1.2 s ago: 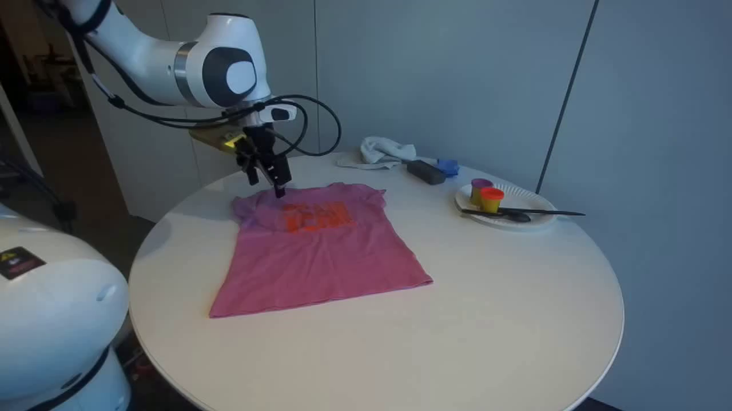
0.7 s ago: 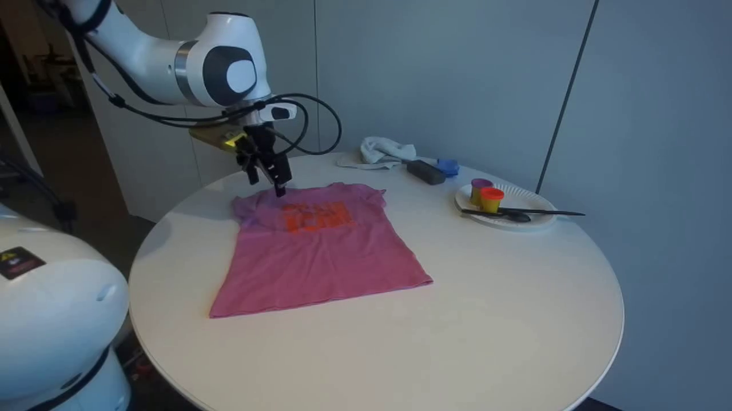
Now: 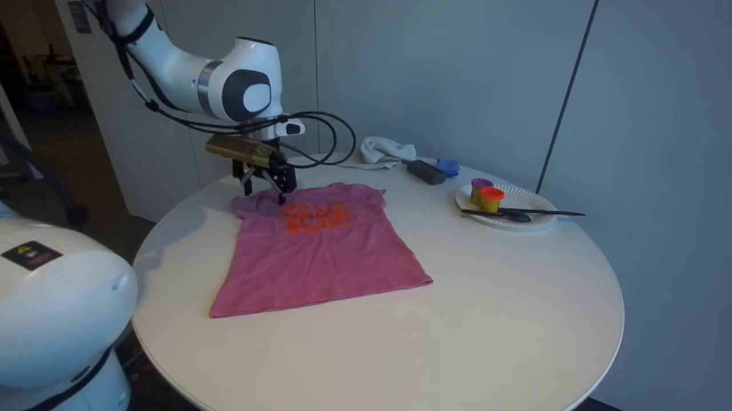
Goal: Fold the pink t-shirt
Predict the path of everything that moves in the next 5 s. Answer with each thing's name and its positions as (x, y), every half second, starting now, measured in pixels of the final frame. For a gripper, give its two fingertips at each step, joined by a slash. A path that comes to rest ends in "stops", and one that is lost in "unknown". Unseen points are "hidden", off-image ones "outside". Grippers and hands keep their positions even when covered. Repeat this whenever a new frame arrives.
pink t-shirt: (316, 250) (309, 243) (309, 242) (311, 251) (313, 275) (316, 291) (314, 269) (308, 231) (300, 206) (304, 220) (299, 221)
gripper: (281, 203)/(249, 195) (282, 211)/(261, 205) (284, 199)/(280, 198) (286, 197)/(283, 196) (286, 234)/(284, 232) (285, 220)/(285, 220) (300, 172)/(299, 173) (298, 133)/(296, 134) (309, 128)/(306, 128) (316, 210)/(314, 209) (303, 236)/(302, 235)

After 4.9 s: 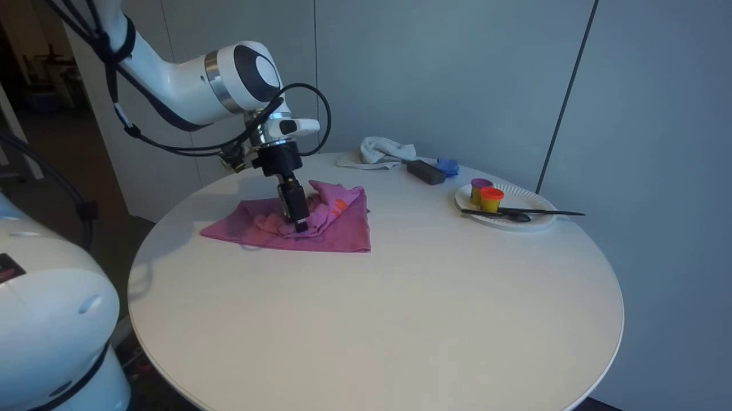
pink t-shirt: (300, 221) (299, 221) (299, 221) (299, 221) (294, 221) (293, 218) (302, 209) (284, 203) (255, 213) (250, 226) (254, 228)
gripper: (305, 234)/(304, 233) (308, 222)/(307, 223) (317, 170)/(309, 170) (355, 174)/(335, 164) (343, 208)/(324, 194) (339, 197)/(331, 193) (342, 175)/(340, 175) (302, 152)/(300, 152) (239, 174)/(237, 173) (257, 222)/(255, 221) (270, 228)/(264, 221)

